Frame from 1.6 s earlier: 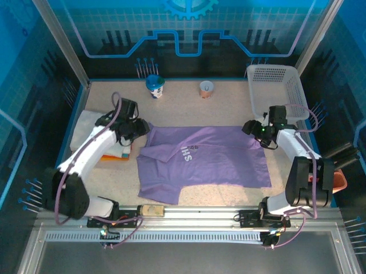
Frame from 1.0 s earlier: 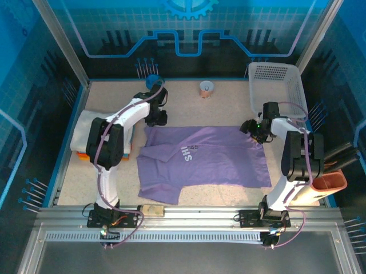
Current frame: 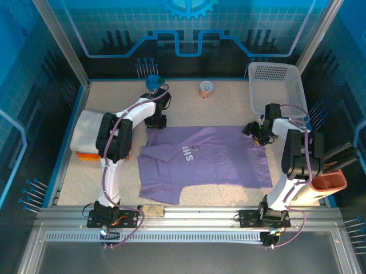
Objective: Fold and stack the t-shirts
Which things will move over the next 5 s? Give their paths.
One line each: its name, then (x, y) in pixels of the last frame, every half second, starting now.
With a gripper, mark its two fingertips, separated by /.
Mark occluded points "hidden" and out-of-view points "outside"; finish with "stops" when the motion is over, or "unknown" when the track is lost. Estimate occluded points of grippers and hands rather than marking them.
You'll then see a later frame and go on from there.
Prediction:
robot's left gripper: (153, 128)/(158, 128) (151, 127)/(152, 127) (136, 122)/(136, 122) (135, 123)/(142, 120) (154, 134)/(162, 133) (152, 137)/(159, 135) (145, 132)/(155, 130) (137, 178)/(146, 175) (135, 200)/(144, 195) (136, 200)/(141, 197) (137, 199)/(140, 198)
robot's right gripper: (245, 134)/(254, 141) (245, 134)/(254, 141) (246, 134)/(254, 141) (245, 129)/(258, 138) (233, 134)/(246, 140) (225, 128)/(238, 132) (230, 128)/(249, 134) (249, 155)/(263, 166) (251, 162)/(264, 173) (251, 167)/(263, 177) (254, 172)/(262, 179)

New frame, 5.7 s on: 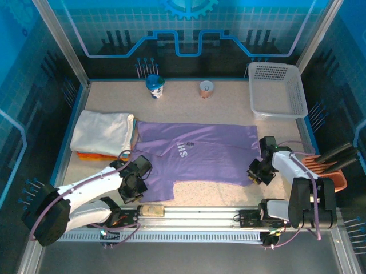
purple t-shirt: (194, 156) (195, 152) (195, 146) (195, 144) (196, 144) (197, 144) (197, 144) (197, 144) (197, 144) (197, 144) (200, 142)
robot's left gripper: (138, 198)/(138, 198) (150, 175)/(150, 175) (148, 148)/(148, 148) (148, 132)/(148, 132) (148, 134)/(149, 134) (147, 140)/(147, 140) (147, 141)/(147, 141) (146, 142)/(147, 142) (146, 142)/(147, 142) (145, 140)/(145, 140) (143, 138)/(144, 138)
robot's right gripper: (252, 179)/(254, 180) (252, 169)/(253, 169) (252, 157)/(252, 157) (245, 139)/(255, 148) (251, 143)/(261, 150) (253, 143)/(260, 147) (257, 145)/(258, 146) (254, 144)/(261, 148) (253, 146)/(258, 148) (257, 143)/(258, 144) (261, 142)/(261, 142)

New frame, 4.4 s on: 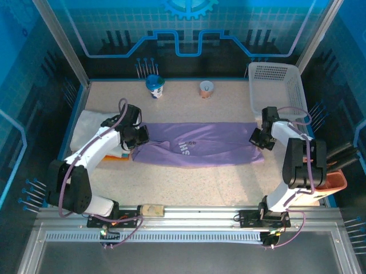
robot's left gripper: (146, 141)/(146, 141) (143, 138)/(144, 138) (146, 135)/(146, 135) (139, 131)/(150, 128) (163, 126)/(174, 126) (166, 134)/(175, 136) (167, 135)/(172, 137) (168, 133)/(168, 133) (168, 122)/(169, 122) (160, 124)/(170, 127) (153, 150)/(162, 151)
robot's right gripper: (257, 145)/(257, 145) (260, 142)/(260, 142) (260, 144)/(261, 144) (253, 141)/(264, 149) (247, 137)/(261, 146) (245, 137)/(259, 146) (245, 137)/(259, 146) (246, 138)/(259, 147) (246, 138)/(260, 147) (244, 141)/(258, 149) (231, 134)/(244, 138)

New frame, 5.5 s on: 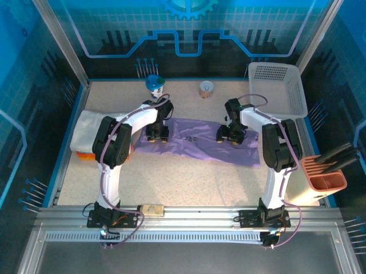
purple t-shirt: (198, 142) (196, 150) (190, 157) (190, 156) (191, 152) (191, 148) (192, 144) stops
robot's left gripper: (154, 141)/(162, 142) (179, 129)/(186, 130) (182, 124)/(191, 126) (154, 125)/(167, 125) (149, 152)/(162, 151) (152, 167)/(164, 165) (164, 183)/(175, 181) (171, 195)/(181, 194) (173, 196)/(181, 195) stops
robot's right gripper: (220, 142)/(232, 144) (191, 172)/(204, 174) (181, 156)/(197, 158) (183, 126)/(198, 126) (178, 121)/(191, 121) (179, 104)/(191, 109) (182, 111)/(197, 113) (217, 154)/(231, 155) (221, 180)/(232, 183) (214, 185)/(224, 187) (217, 185)/(225, 187)

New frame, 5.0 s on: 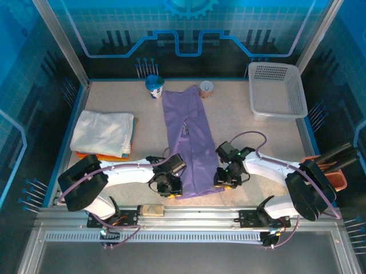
purple t-shirt: (192, 144) (193, 145) (191, 136) (190, 127) (190, 125) stops
robot's left gripper: (176, 196)/(179, 195) (178, 195)/(178, 195) (178, 177)/(178, 177) (173, 148)/(173, 148) (173, 135)/(173, 134) (172, 128)/(174, 127) (166, 124)/(174, 121) (180, 137)/(188, 134) (177, 122)/(184, 119) (170, 128)/(177, 125) (167, 153)/(172, 151)
robot's right gripper: (217, 185)/(225, 187) (223, 187)/(223, 187) (224, 170)/(225, 170) (213, 140)/(214, 140) (208, 125)/(208, 125) (206, 121)/(207, 122) (203, 122)/(217, 127) (198, 126)/(210, 133) (188, 112)/(198, 120) (199, 120)/(210, 125) (199, 132)/(207, 135)

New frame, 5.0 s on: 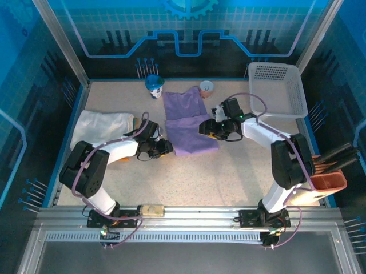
purple t-shirt: (190, 123) (190, 123) (190, 123) (190, 123) (190, 123) (190, 123) (189, 122) (190, 129) (192, 138) (194, 146) (192, 141)
robot's left gripper: (167, 153)/(172, 151) (171, 151)/(175, 149) (171, 157)/(172, 157) (166, 153)/(175, 150) (172, 153)/(181, 150) (175, 152)/(179, 150) (176, 151)/(177, 150) (176, 152)/(177, 152) (177, 165)/(178, 165) (181, 175)/(181, 175) (177, 164)/(177, 164)
robot's right gripper: (199, 132)/(208, 135) (186, 130)/(193, 134) (187, 130)/(194, 135) (191, 123)/(202, 128) (217, 140)/(227, 143) (210, 148)/(219, 150) (210, 146)/(215, 147) (215, 150)/(215, 150) (218, 163)/(218, 163) (223, 169)/(224, 169) (217, 148)/(217, 148)

